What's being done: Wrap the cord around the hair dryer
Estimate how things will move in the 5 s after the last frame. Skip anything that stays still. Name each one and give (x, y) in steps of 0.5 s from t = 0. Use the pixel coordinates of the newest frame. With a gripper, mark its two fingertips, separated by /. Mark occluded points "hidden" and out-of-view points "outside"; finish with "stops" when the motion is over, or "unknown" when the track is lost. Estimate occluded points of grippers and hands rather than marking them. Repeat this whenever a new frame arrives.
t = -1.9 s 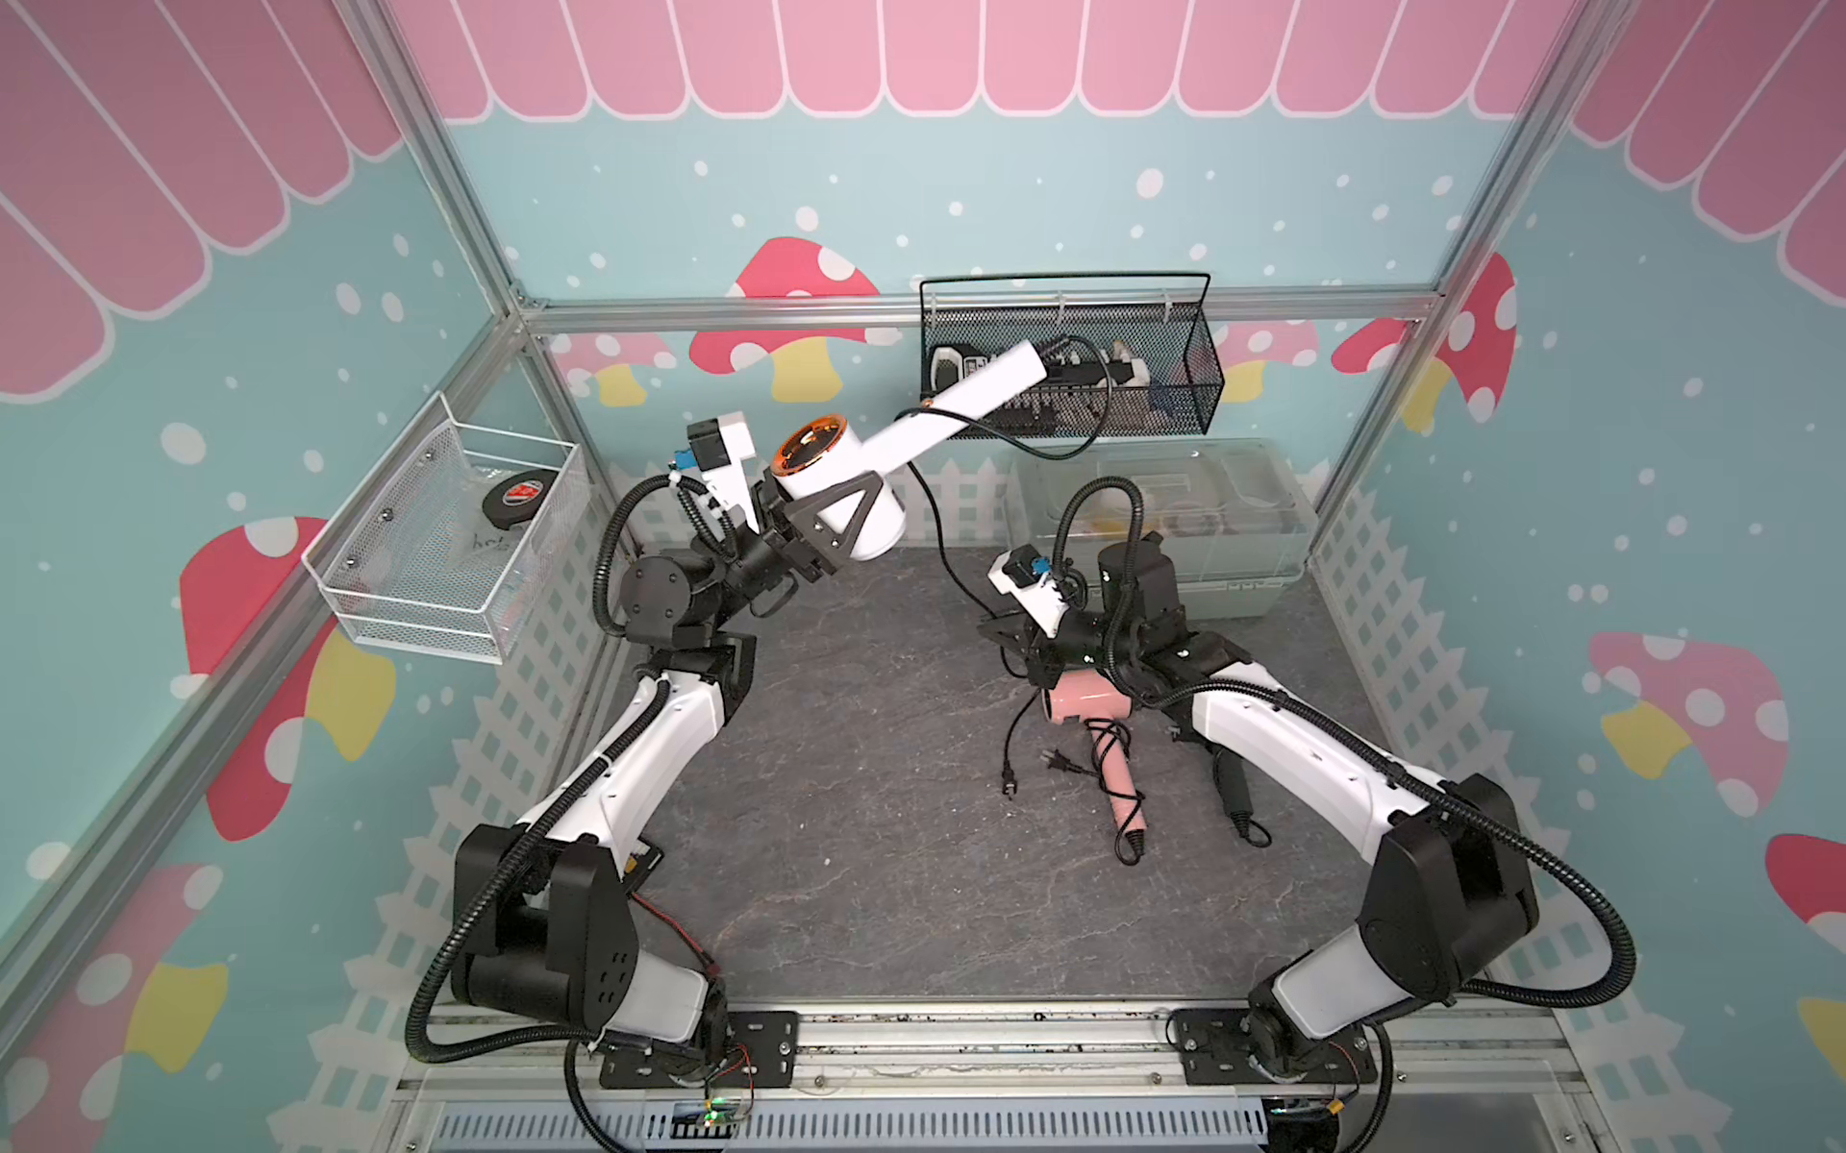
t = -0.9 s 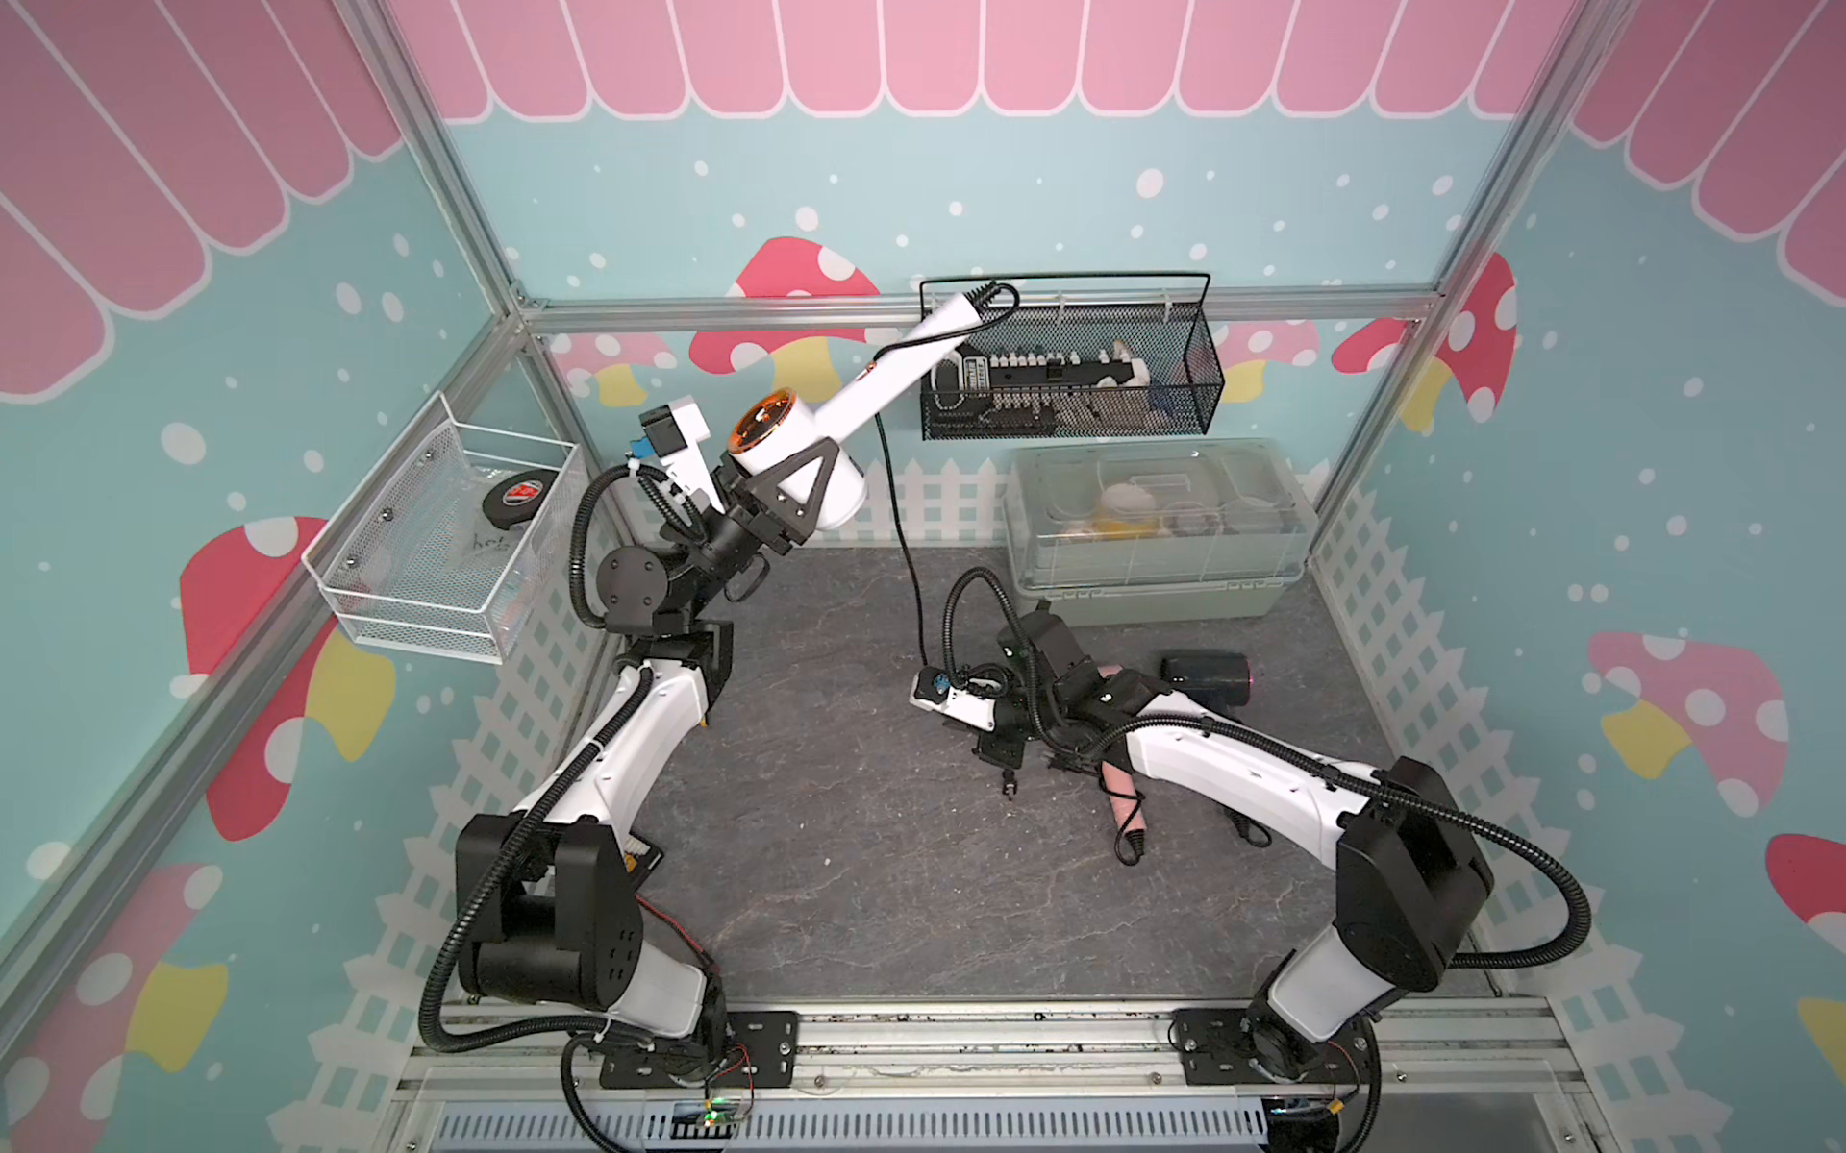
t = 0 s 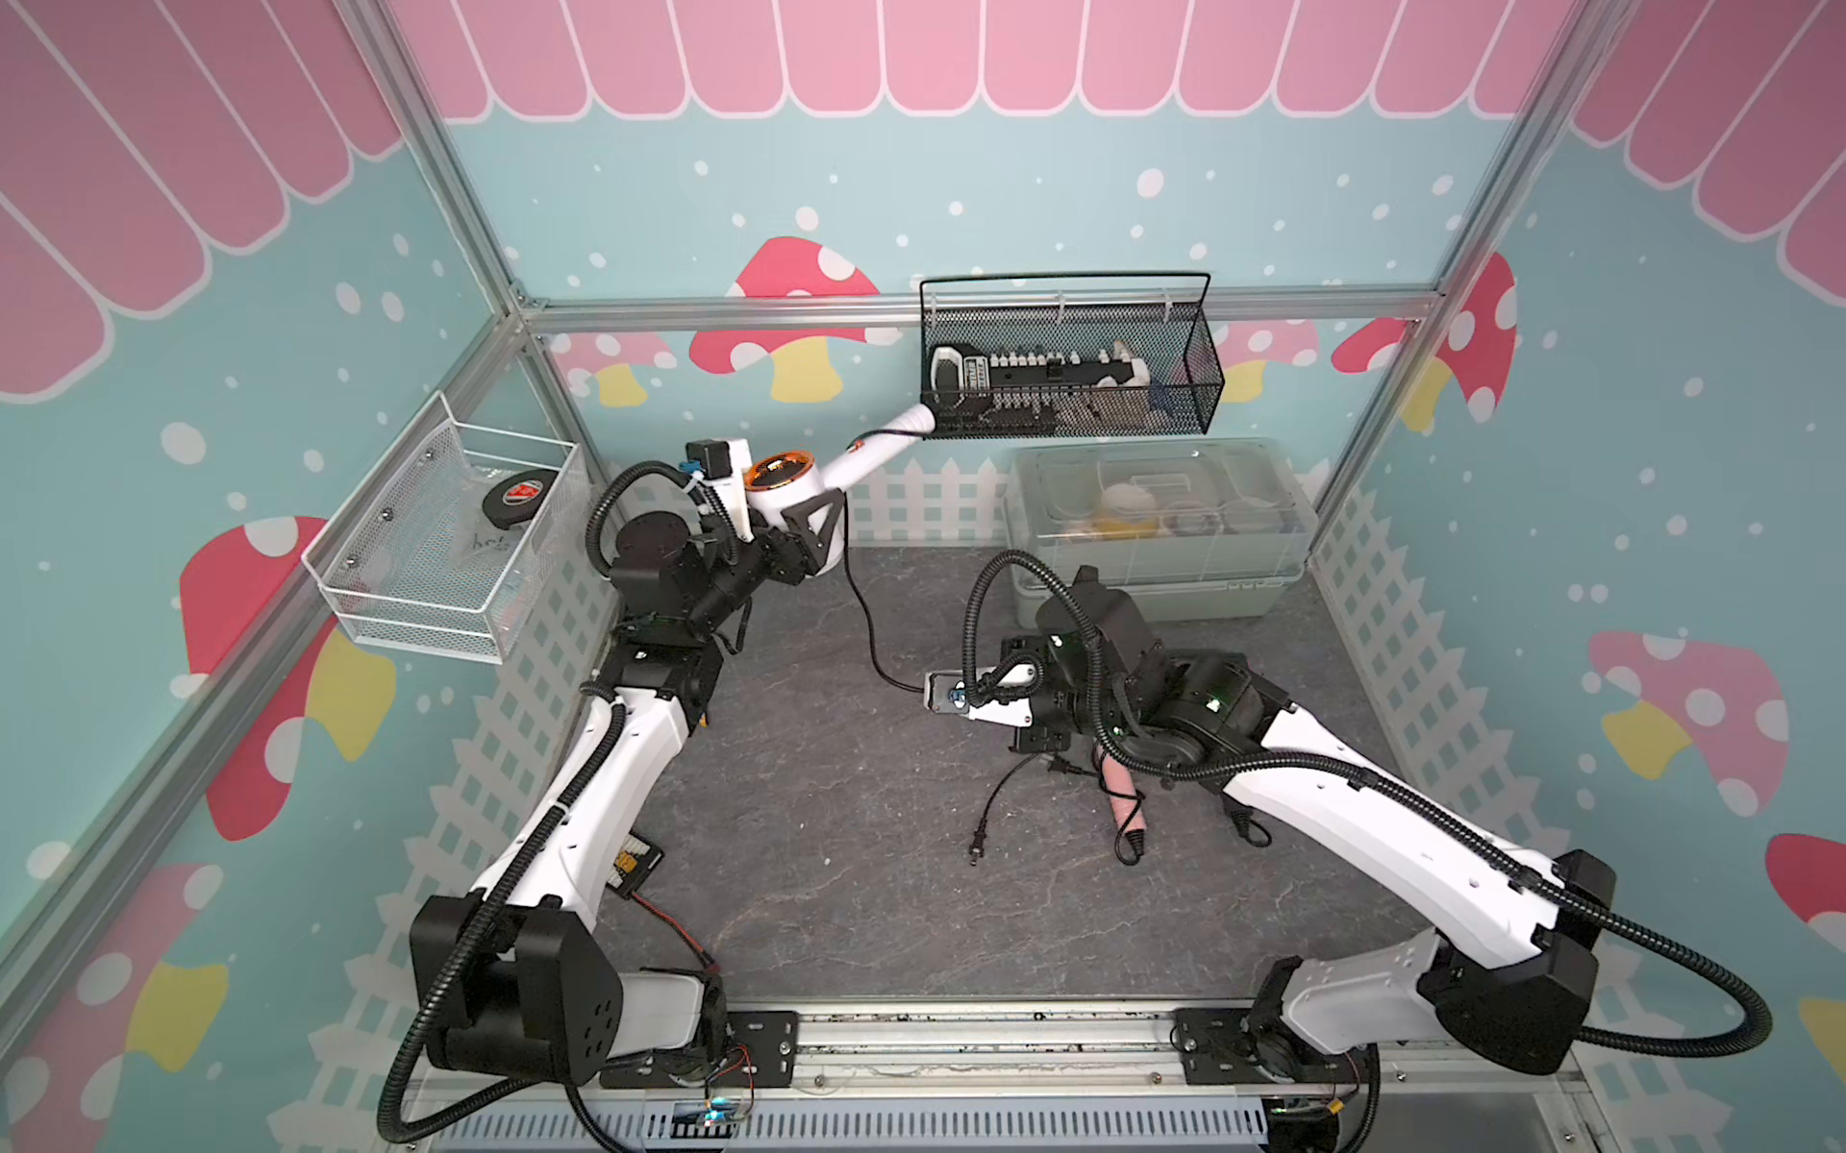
white hair dryer: (828, 487) (873, 569) (929, 634) (946, 586) (928, 537) (902, 487) (877, 470) (854, 476) (861, 529) (894, 604) (936, 636)
black power cord: (912, 651) (987, 633) (1018, 611) (1054, 589) (1029, 576) (988, 564) (963, 571) (947, 591) (972, 628) (1008, 645) (1020, 626)
robot's left gripper: (792, 488)/(838, 496) (831, 558)/(875, 579) (889, 613)/(917, 645) (917, 569)/(929, 600) (919, 537)/(926, 564) (893, 483)/(905, 502) (846, 453)/(861, 466) (829, 468)/(859, 478) (836, 528)/(882, 544) (853, 592)/(898, 619) (912, 632)/(940, 670)
robot's right gripper: (976, 684)/(977, 681) (1028, 534)/(1029, 531) (1032, 464)/(1033, 461) (1055, 479)/(1056, 477) (1037, 536)/(1038, 534) (973, 618)/(974, 617) (939, 686)/(940, 684) (965, 698)/(966, 696) (998, 625)/(999, 622) (1024, 536)/(1025, 534) (1024, 498)/(1025, 496)

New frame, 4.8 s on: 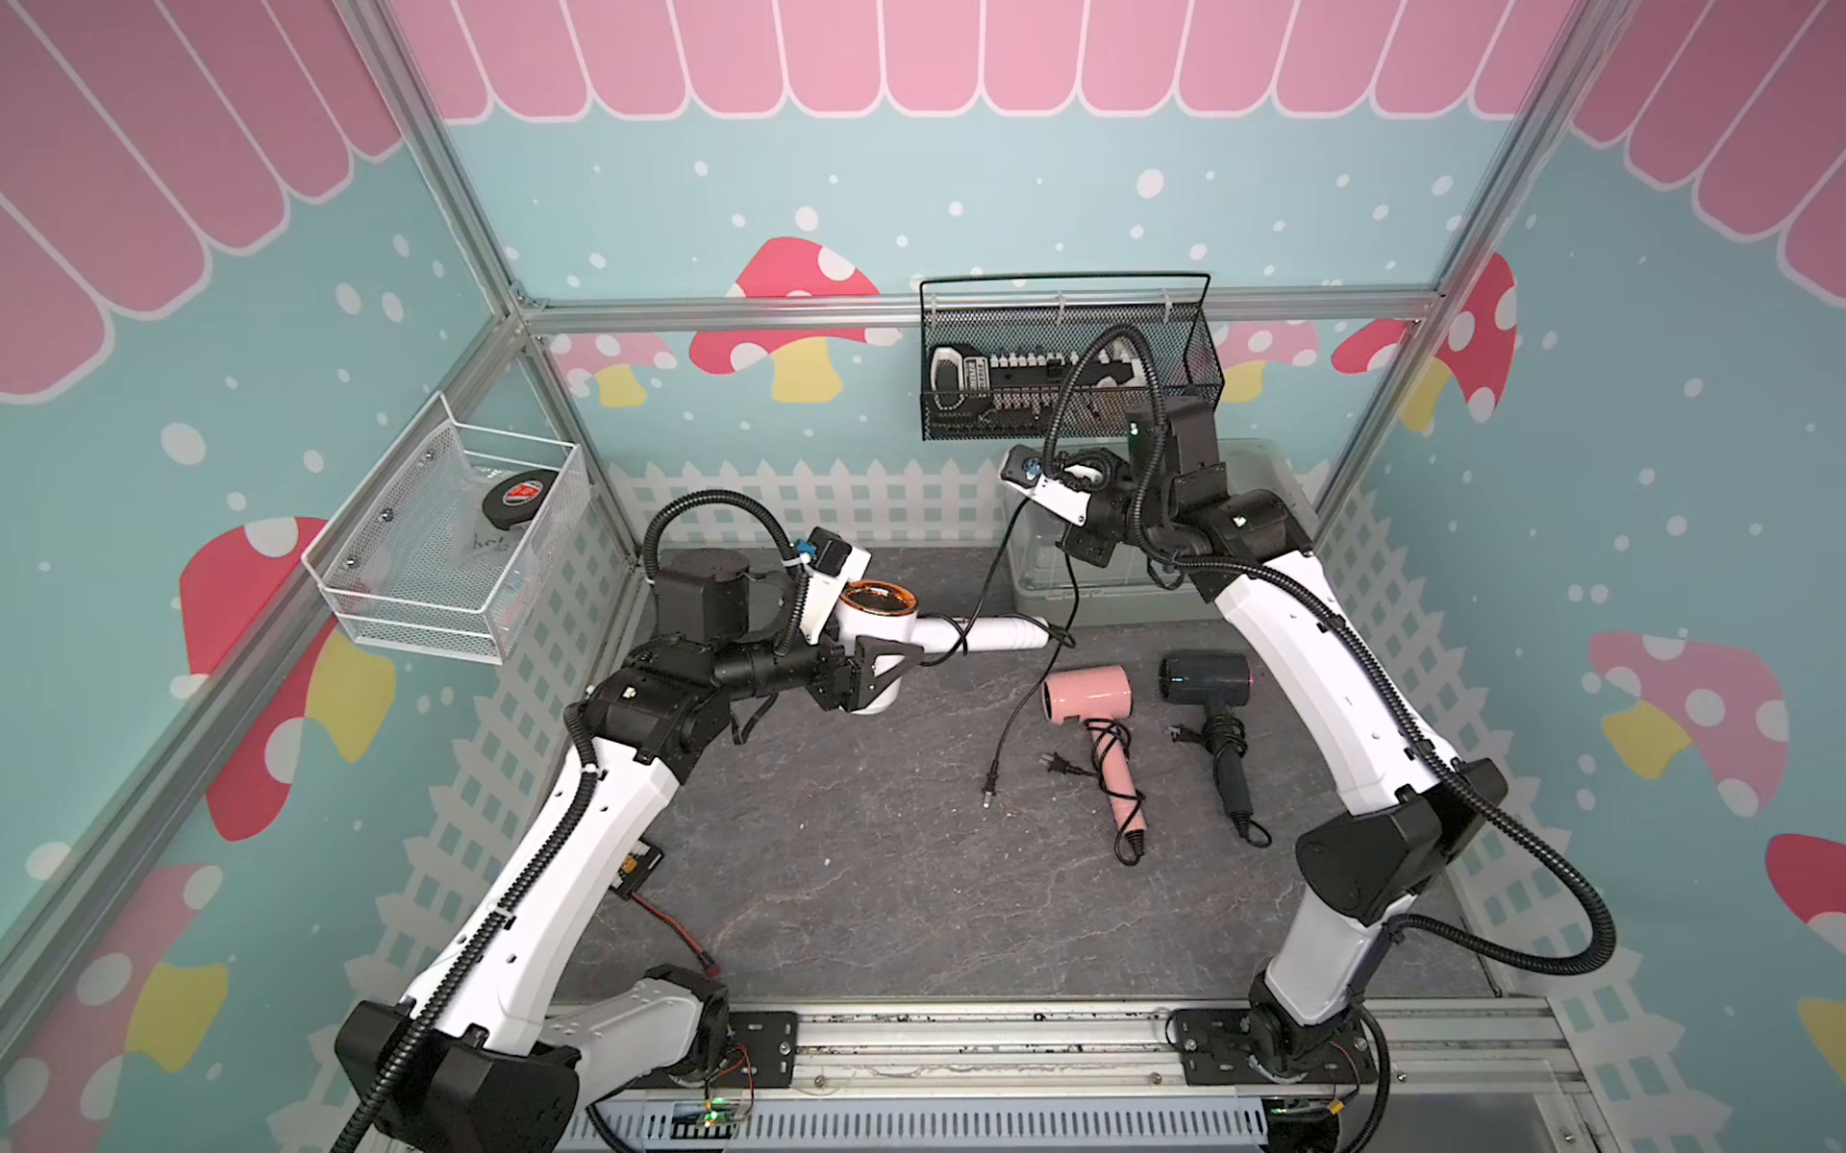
white hair dryer: (920, 640) (960, 631) (939, 557) (911, 507) (880, 470) (828, 450) (839, 504) (914, 600) (943, 639) (962, 628) (950, 575)
black power cord: (1015, 626) (1027, 626) (1015, 592) (999, 569) (978, 568) (943, 605) (963, 582) (1007, 600) (1021, 614) (1032, 609) (1022, 584)
robot's left gripper: (882, 620)/(918, 654) (928, 607)/(951, 646) (902, 538)/(921, 568) (873, 489)/(892, 520) (847, 457)/(868, 486) (792, 443)/(837, 454) (802, 501)/(850, 508) (879, 582)/(922, 604) (898, 618)/(933, 652) (936, 620)/(959, 660) (920, 547)/(938, 580)
robot's right gripper: (1039, 500)/(1039, 497) (1012, 530)/(1013, 529) (984, 566)/(985, 563) (986, 587)/(987, 585) (982, 606)/(982, 604) (961, 662)/(961, 661) (988, 608)/(988, 605) (1009, 513)/(1009, 511) (1034, 498)/(1035, 495) (1024, 510)/(1025, 508) (1006, 546)/(1006, 545)

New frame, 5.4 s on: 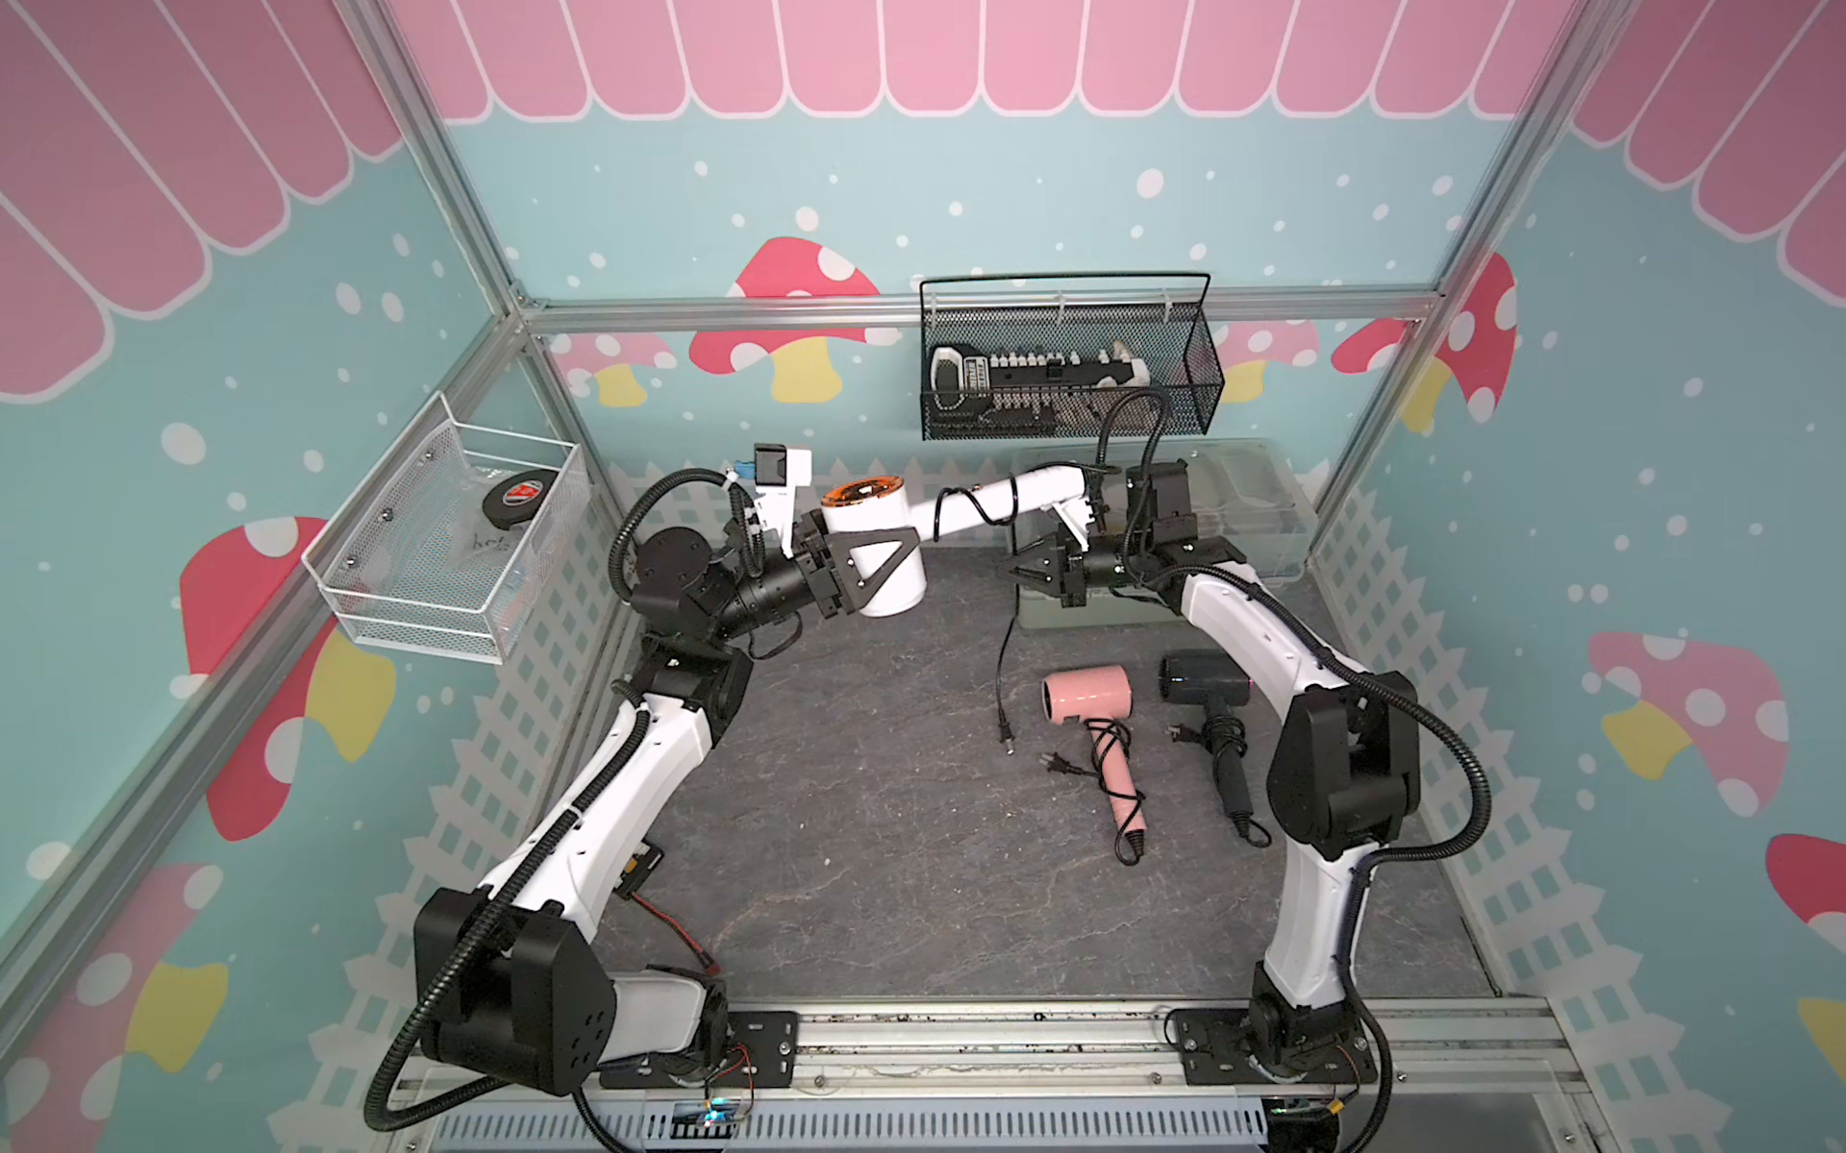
white hair dryer: (929, 527) (917, 473) (890, 459) (857, 478) (877, 571) (975, 677) (983, 626) (983, 575) (953, 522) (923, 495) (889, 510)
black power cord: (1004, 559) (992, 502) (970, 532) (917, 571) (981, 565) (1024, 623) (1034, 605) (1037, 582) (1016, 539) (991, 521) (952, 545)
robot's left gripper: (897, 516)/(914, 536) (882, 449)/(898, 478) (859, 443)/(881, 462) (825, 469)/(870, 480) (855, 556)/(895, 570) (935, 656)/(956, 677) (956, 606)/(966, 631) (951, 550)/(960, 572) (921, 494)/(928, 522) (893, 470)/(901, 496) (832, 462)/(869, 472)
robot's right gripper: (999, 570)/(999, 569) (993, 600)/(994, 597) (978, 631)/(978, 630) (937, 690)/(938, 688) (1005, 584)/(1006, 581) (1057, 510)/(1058, 507) (1029, 573)/(1030, 571) (1013, 583)/(1013, 581) (1013, 606)/(1014, 603) (1010, 621)/(1010, 620) (971, 687)/(972, 685)

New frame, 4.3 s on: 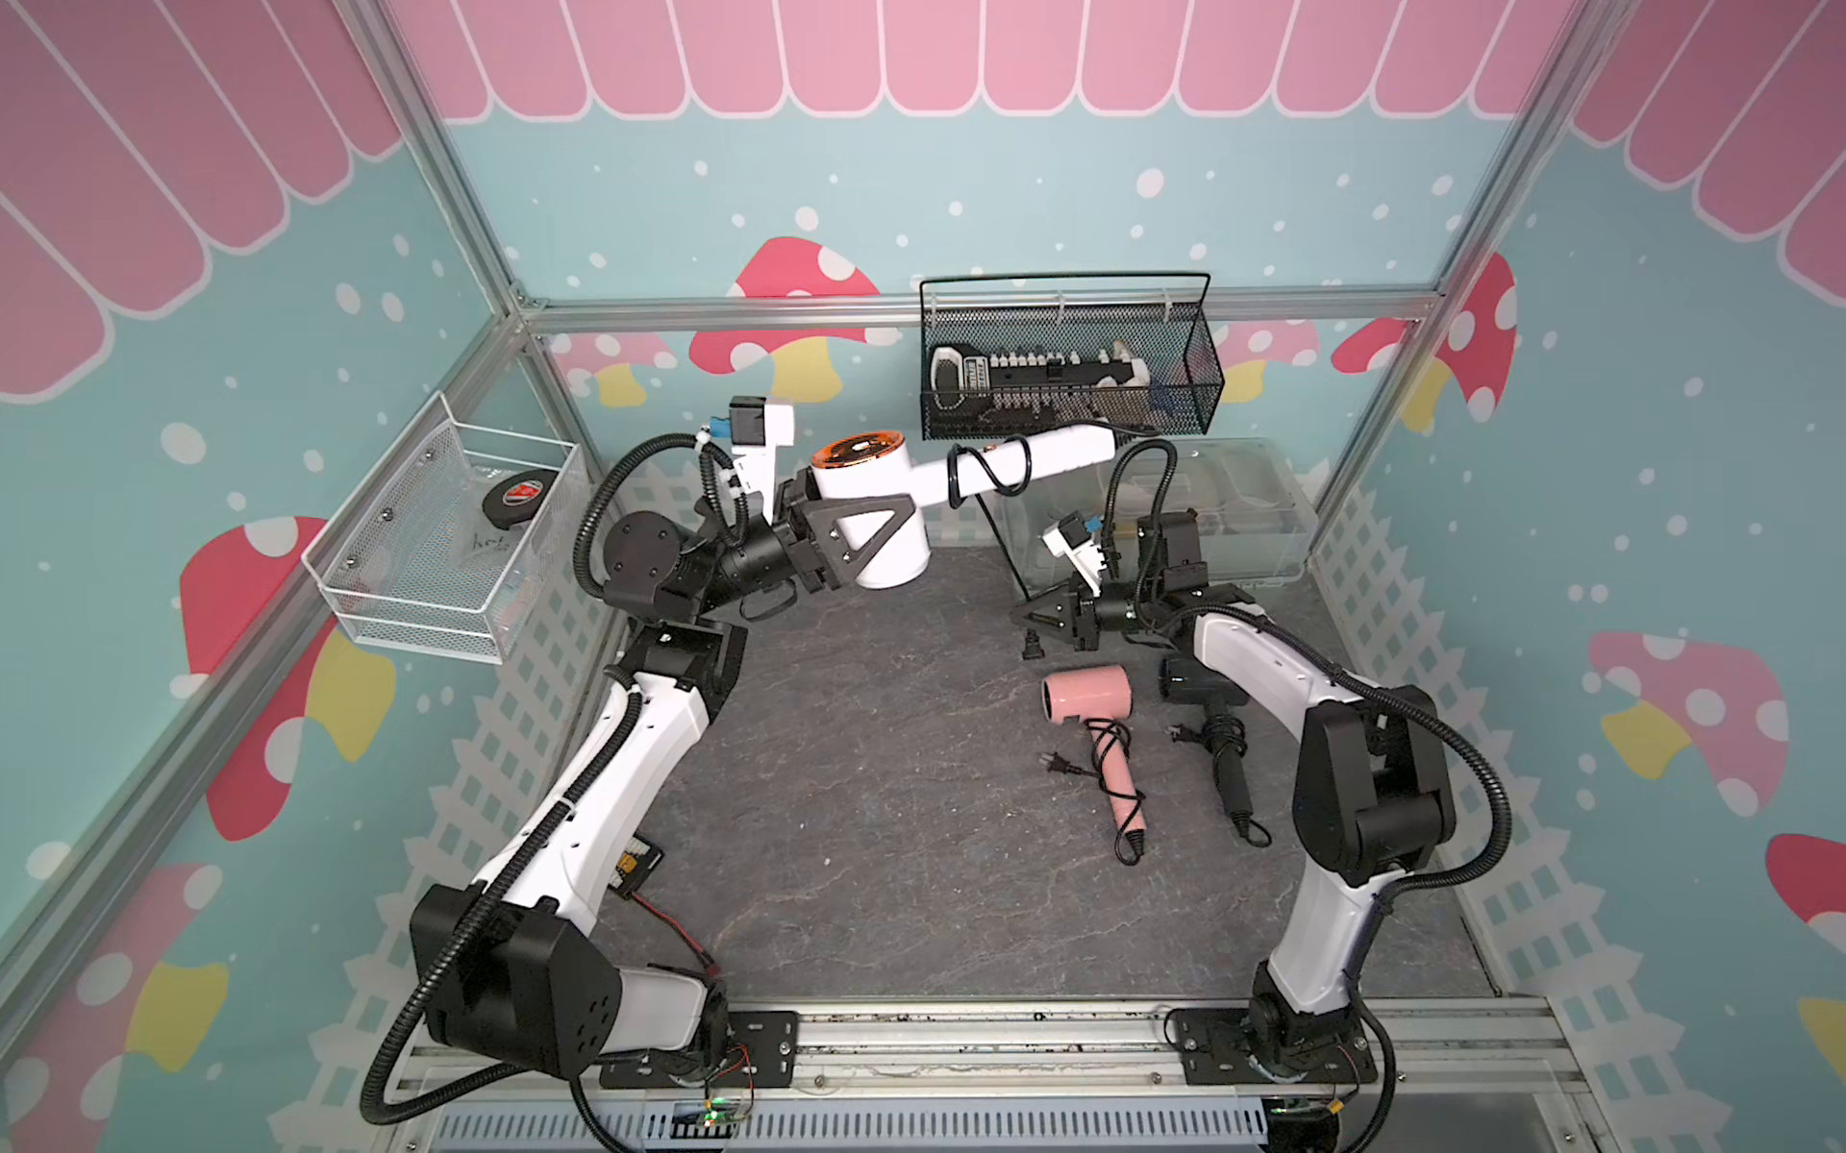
white hair dryer: (934, 490) (900, 505) (873, 527) (938, 628) (980, 674) (961, 620) (941, 583) (925, 586) (913, 627) (914, 680) (917, 732)
black power cord: (1004, 513) (965, 537) (933, 562) (993, 600) (1024, 638) (1022, 604) (1005, 581) (983, 595) (973, 630) (976, 667) (971, 713)
robot's left gripper: (901, 475)/(909, 504) (849, 455)/(875, 468) (835, 515)/(879, 524) (908, 621)/(944, 642) (941, 652)/(962, 686) (923, 595)/(940, 621) (913, 571)/(927, 588) (892, 567)/(919, 578) (876, 614)/(919, 630) (893, 660)/(935, 678) (891, 723)/(933, 734)
robot's right gripper: (1013, 616)/(1014, 614) (992, 658)/(993, 657) (969, 654)/(969, 652) (1013, 548)/(1014, 546) (1044, 542)/(1045, 541) (1029, 594)/(1030, 593) (1028, 615)/(1028, 614) (969, 684)/(970, 683) (990, 692)/(991, 690) (1010, 660)/(1011, 658) (996, 697)/(997, 695)

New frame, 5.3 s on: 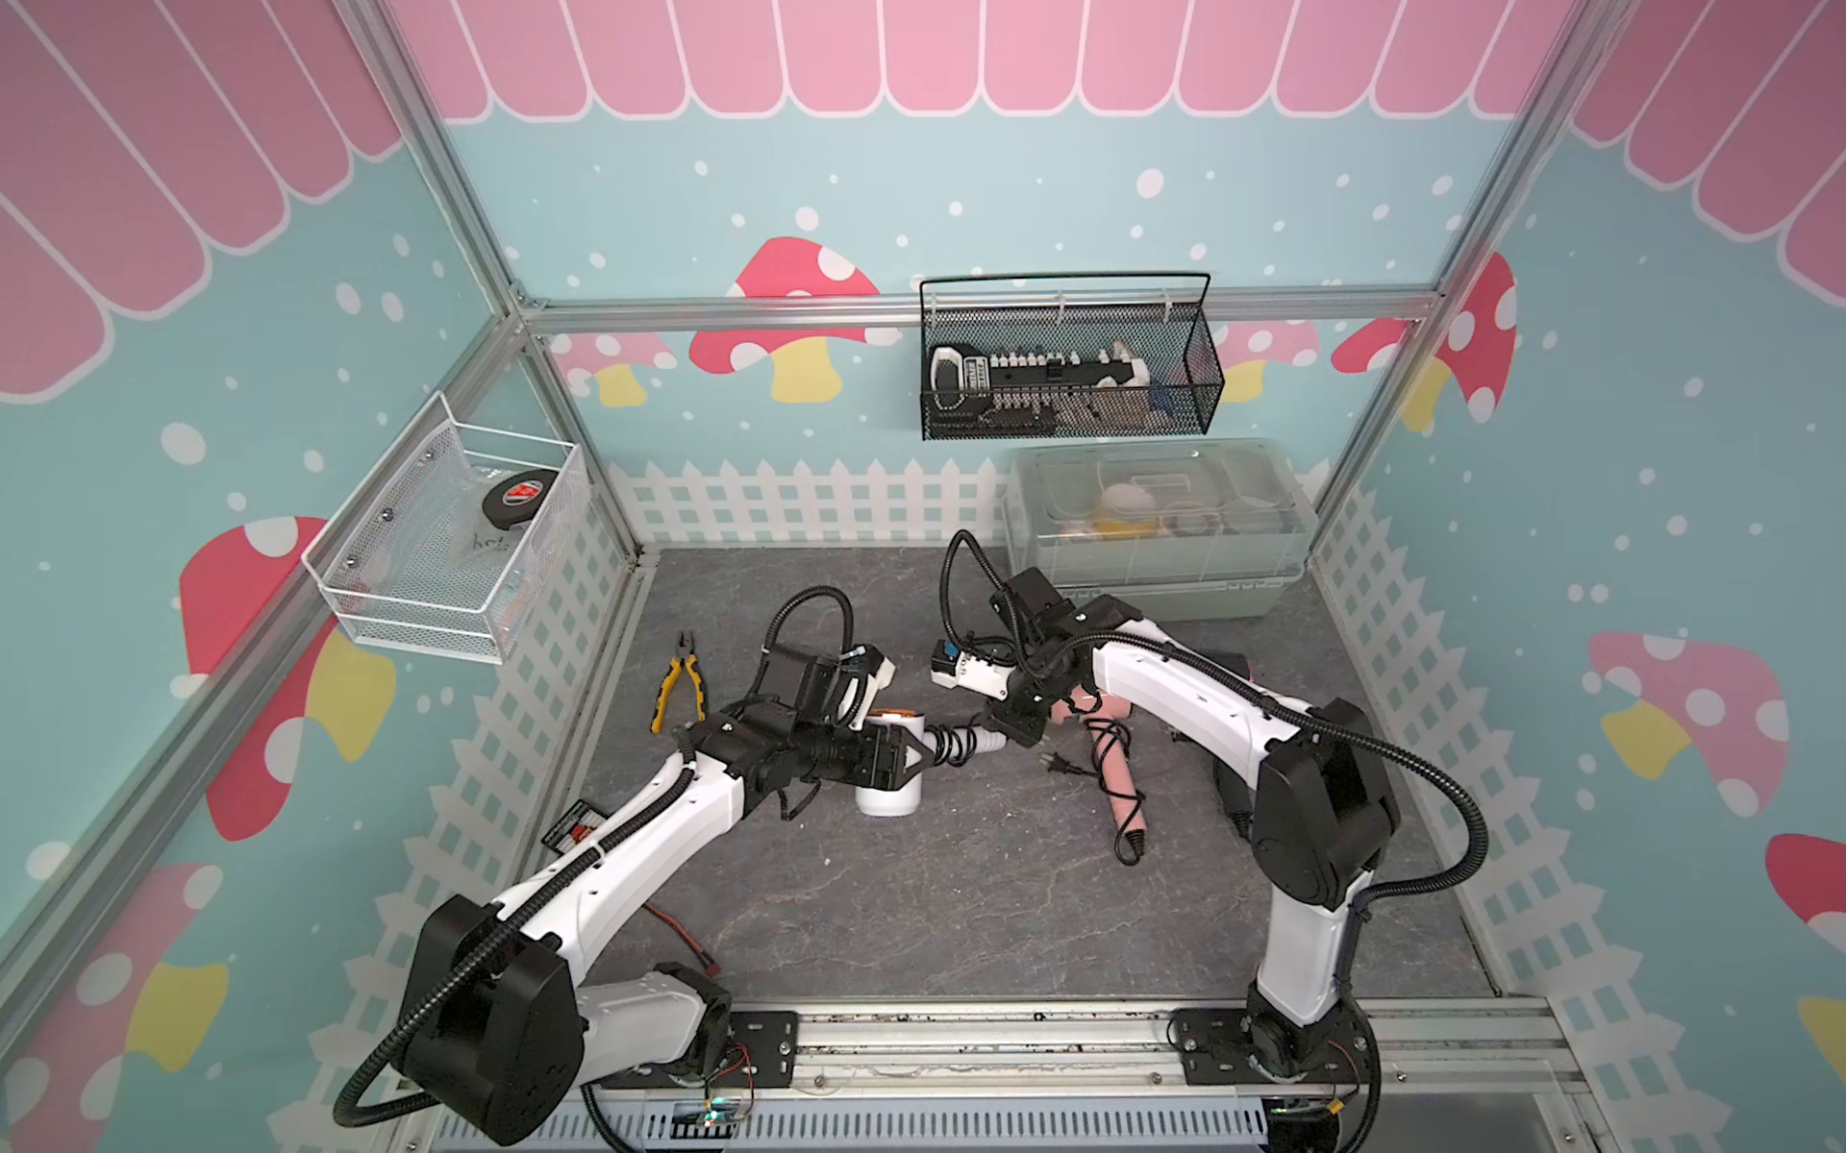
white hair dryer: (914, 758) (926, 780) (929, 784) (931, 786) (931, 788) (929, 789) (931, 795) (928, 807) stops
black power cord: (963, 738) (971, 760) (972, 764) (972, 768) (970, 770) (965, 770) (965, 777) (960, 784) stops
robot's left gripper: (885, 752)/(928, 760) (894, 780)/(935, 785) (897, 783)/(938, 786) (898, 788)/(938, 791) (897, 788)/(938, 792) (895, 790)/(936, 794) (887, 800)/(930, 805) (873, 818)/(918, 825) (873, 815)/(917, 818) (872, 813)/(918, 814) (845, 784)/(910, 788)
robot's right gripper: (989, 725)/(989, 723) (1001, 757)/(1001, 755) (985, 747)/(987, 736) (973, 756)/(983, 720) (971, 756)/(985, 712) (964, 758)/(978, 713) (957, 762)/(965, 717) (953, 771)/(961, 728) (951, 766)/(961, 723) (949, 764)/(960, 721) (944, 783)/(953, 741)

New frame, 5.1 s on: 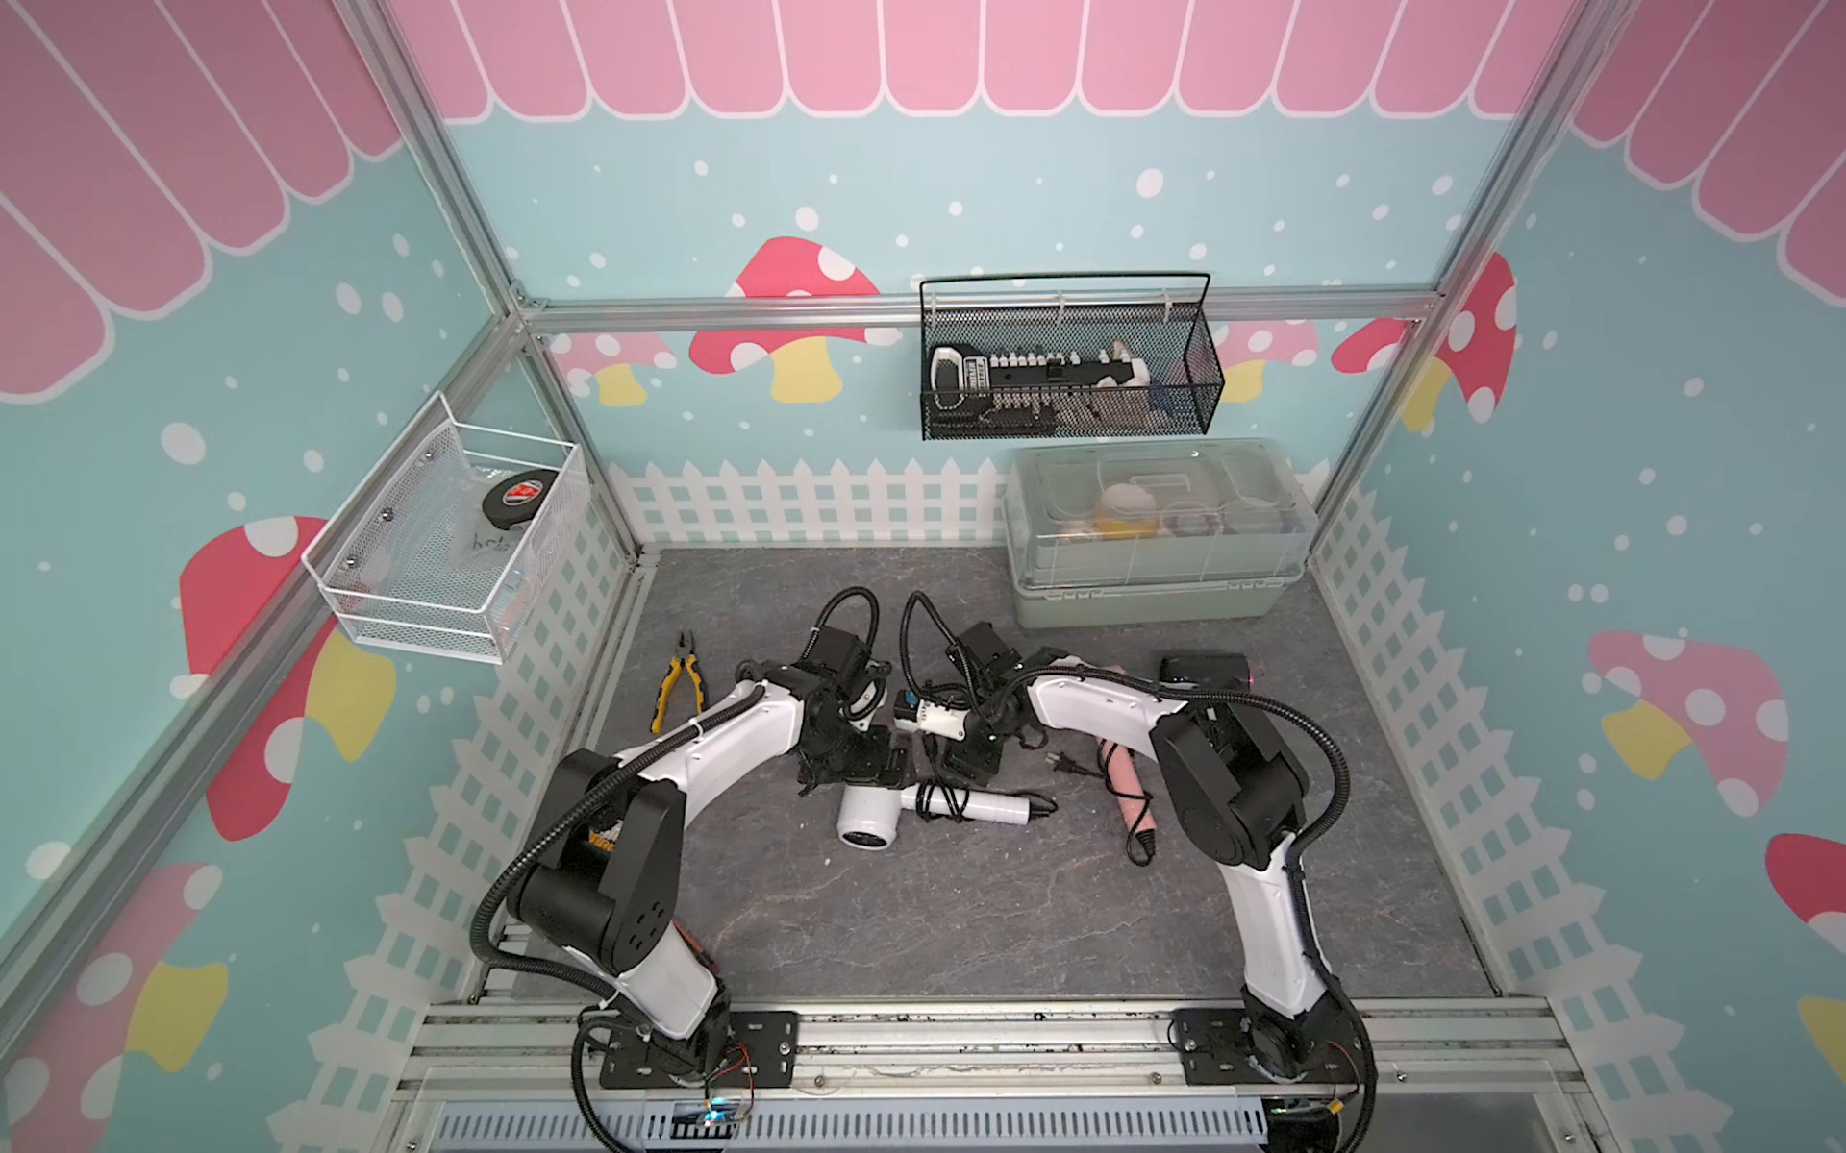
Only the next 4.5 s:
robot's left gripper: (846, 777)/(911, 781) (848, 768)/(914, 771) (849, 766)/(915, 771) (806, 702)/(878, 706) (707, 691)/(783, 677) (656, 699)/(731, 678) stops
robot's right gripper: (943, 783)/(953, 741) (952, 782)/(965, 739) (973, 777)/(990, 733) (1031, 690)/(1075, 649) (1163, 677)/(1231, 666) (1218, 686)/(1291, 686) (1204, 716)/(1274, 715) (1197, 703)/(1268, 697) (1186, 701)/(1255, 692) (1177, 706)/(1249, 701)

